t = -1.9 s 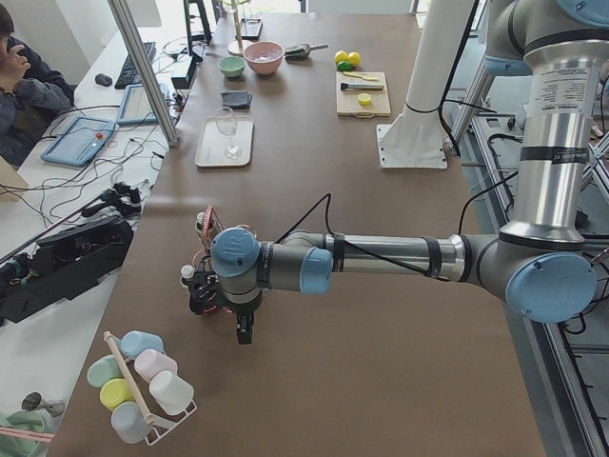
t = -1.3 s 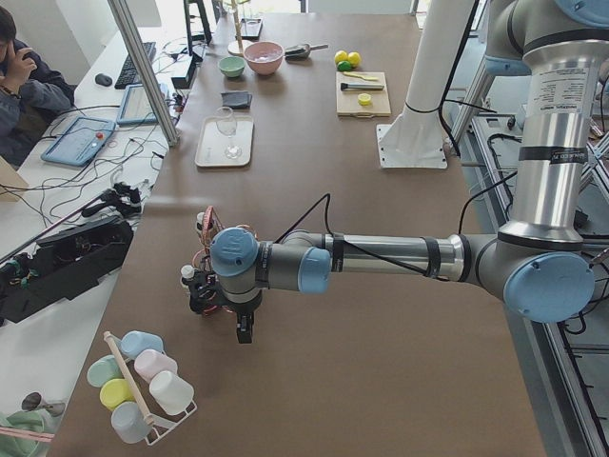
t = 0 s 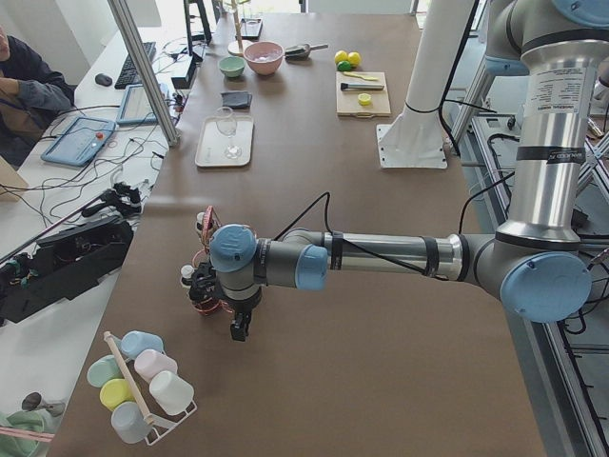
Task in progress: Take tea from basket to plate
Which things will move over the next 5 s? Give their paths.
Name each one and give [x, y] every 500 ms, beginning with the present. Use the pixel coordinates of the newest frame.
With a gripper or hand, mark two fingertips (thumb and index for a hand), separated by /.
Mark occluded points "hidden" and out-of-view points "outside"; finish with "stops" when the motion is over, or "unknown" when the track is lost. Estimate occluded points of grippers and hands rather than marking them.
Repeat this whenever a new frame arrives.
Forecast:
hand on the left: [3, 40]/[0, 28] outside outside outside [46, 117]/[50, 124] [47, 139]/[52, 148] [48, 155]/[54, 166] [48, 159]/[58, 170] [50, 158]/[62, 171] [50, 158]/[65, 171] outside
robot's left gripper: [245, 334]/[254, 300] [236, 323]/[256, 294] [217, 301]/[250, 285] [205, 266]/[242, 259] [191, 243]/[229, 242] [182, 237]/[218, 235] [196, 231]/[231, 228] [199, 227]/[231, 226] [203, 228]/[225, 228] [208, 229]/[216, 229] [203, 224]/[212, 225]

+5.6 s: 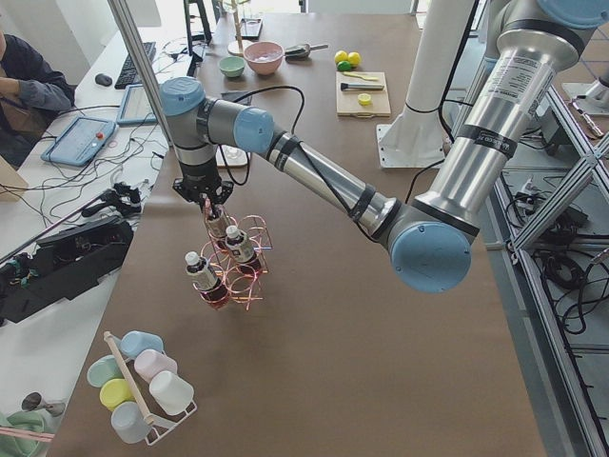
copper wire basket: [235, 259] [246, 231] [257, 204] [267, 184] [277, 165] [292, 154] [308, 143] [323, 132] [322, 135] stops
tea bottle with white cap: [219, 228] [230, 203] [241, 179] [250, 159] [259, 140] [275, 131] [292, 122] [308, 113] stops
tea bottle with white cap: [207, 280] [220, 251] [233, 223] [246, 202] [260, 182] [277, 170] [294, 158] [310, 147] stops
tea bottle with white cap: [243, 250] [254, 224] [265, 197] [276, 177] [286, 158] [302, 147] [317, 136] [332, 126] [331, 128] stops
hand on the left: outside outside outside outside [11, 93]/[15, 102] [17, 109]/[21, 116] [22, 124]/[27, 131] [28, 139]/[32, 145] stops
robot's left gripper: [206, 212]/[214, 213] [214, 185]/[222, 186] [228, 158]/[236, 158] [247, 132]/[255, 133] [267, 113]/[275, 113] [292, 102]/[299, 101] [307, 91]/[314, 91] [310, 86]/[316, 86] [309, 89]/[315, 89] stops
robot's right gripper: [300, 7]/outside [299, 7]/outside [299, 7]/outside [298, 8]/outside [284, 21]/[281, 13] [270, 30]/[265, 24] [270, 51]/[262, 45] [278, 72]/[268, 66] [274, 66]/[263, 60] [288, 70]/[275, 64] [298, 83]/[286, 76]

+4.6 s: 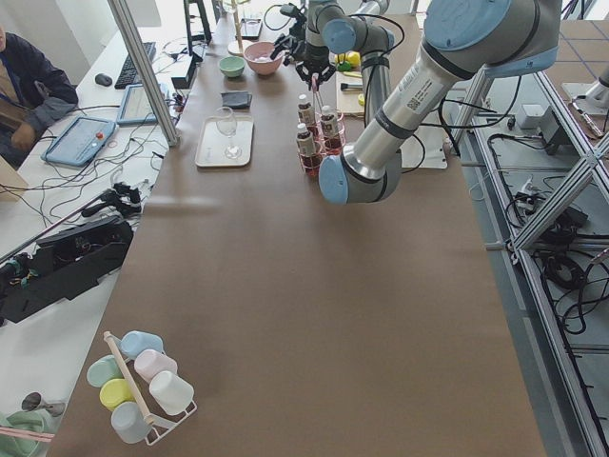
robot's right gripper: [289, 72]/[277, 66] [299, 84]/[287, 77] [305, 91]/[292, 83] [309, 96]/[296, 88] [310, 99]/[297, 91] [307, 102]/[296, 93] [300, 99]/[292, 92] [298, 99]/[291, 94] [297, 100]/[291, 96] [296, 101]/[292, 97] [299, 91]/[294, 88]

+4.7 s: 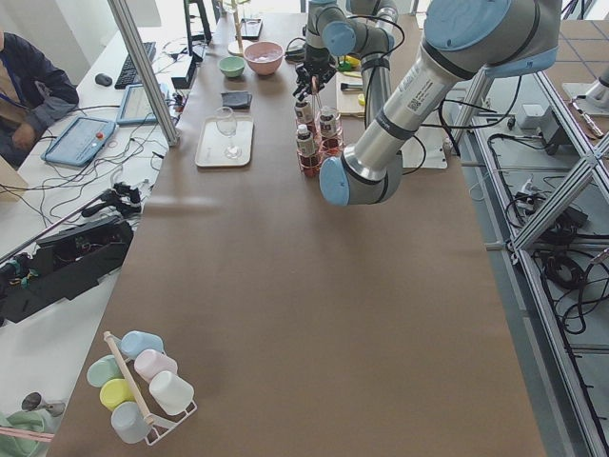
copper wire basket: [319, 136] [319, 136] [318, 136] [318, 136] [318, 136] [309, 133] [299, 132] [284, 153] [269, 174] [255, 197] [245, 228]
tea bottle with white cap: [304, 117] [305, 107] [290, 93] [274, 77] [257, 62] [240, 69] [225, 76] [224, 87] [223, 98] [223, 108] hidden
tea bottle with white cap: [306, 149] [306, 149] [307, 149] [307, 149] [307, 149] [297, 146] [287, 145] [270, 170] [254, 195] [238, 221] [224, 251]
tea bottle with white cap: [328, 130] [328, 130] [328, 130] [328, 130] [327, 129] [319, 127] [310, 127] [295, 148] [280, 170] [266, 192] [254, 221]
robot's left gripper: [310, 93]/[316, 93] [310, 93]/[316, 93] [310, 93]/[316, 93] [310, 93]/[316, 93] [310, 93]/[316, 94] [304, 91]/[310, 92] [294, 89]/[300, 90] [272, 99]/[279, 100] [253, 124]/[260, 124] [241, 153]/[249, 153] [223, 189]/[231, 189]
robot's right gripper: [297, 99]/[293, 95] [299, 87]/[294, 84] [286, 69]/[282, 66] [270, 45]/[266, 43] [248, 34]/[244, 31] [223, 44]/[220, 41] [207, 59]/[204, 55] [209, 78]/[207, 74] [209, 84]/[207, 80] [213, 93]/[211, 88] [215, 95]/[211, 86]

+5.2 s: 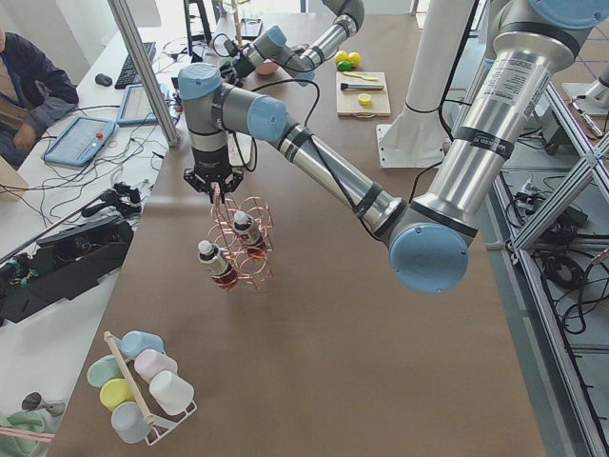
copper wire basket: [240, 242] [233, 254] [226, 267] [223, 274] [229, 269] [234, 265] [227, 271] [226, 272] [227, 271] stops
tea bottle with white cap: [218, 265] [208, 277] [199, 290] [194, 298] [201, 294] [207, 291] [200, 295] [199, 295] [200, 294] [202, 293] [205, 291]
tea bottle with white cap: [249, 234] [242, 248] [235, 262] [232, 270] [237, 265] [242, 259] [236, 266] [235, 266] [236, 265] [238, 263] [240, 262]
robot's left gripper: [213, 204]/[222, 204] [194, 231]/[203, 232] [185, 246]/[194, 247] [185, 245]/[194, 246] [194, 234]/[203, 235] [204, 235]/[213, 235] [205, 239]/[214, 240] [207, 240]/[215, 241] [209, 233]/[217, 234] [210, 232]/[219, 233] [197, 231]/[230, 232]
robot's right gripper: [217, 95]/[211, 83] [215, 76]/[209, 65] [238, 54]/[234, 42] [264, 30]/[266, 20] [297, 16]/[299, 7] [303, 13]/[306, 6] [304, 8]/[308, 2] stops

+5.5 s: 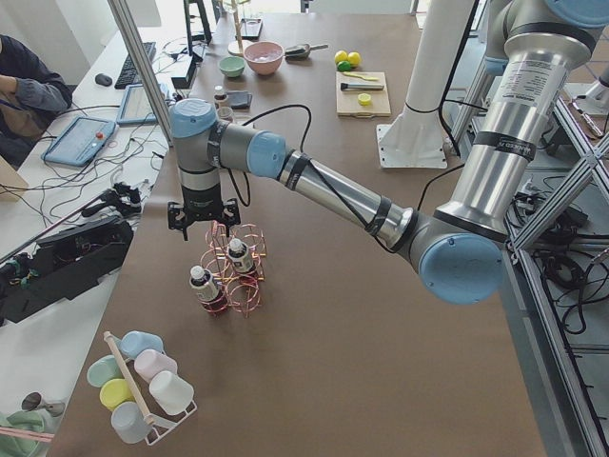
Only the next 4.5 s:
robot's left gripper: [189, 239]/[226, 236] [200, 262]/[235, 246] [222, 285]/[246, 257] [254, 306]/[265, 272] [259, 321]/[267, 286] [256, 331]/[264, 296] [251, 334]/[261, 300] [252, 336]/[261, 302] stops

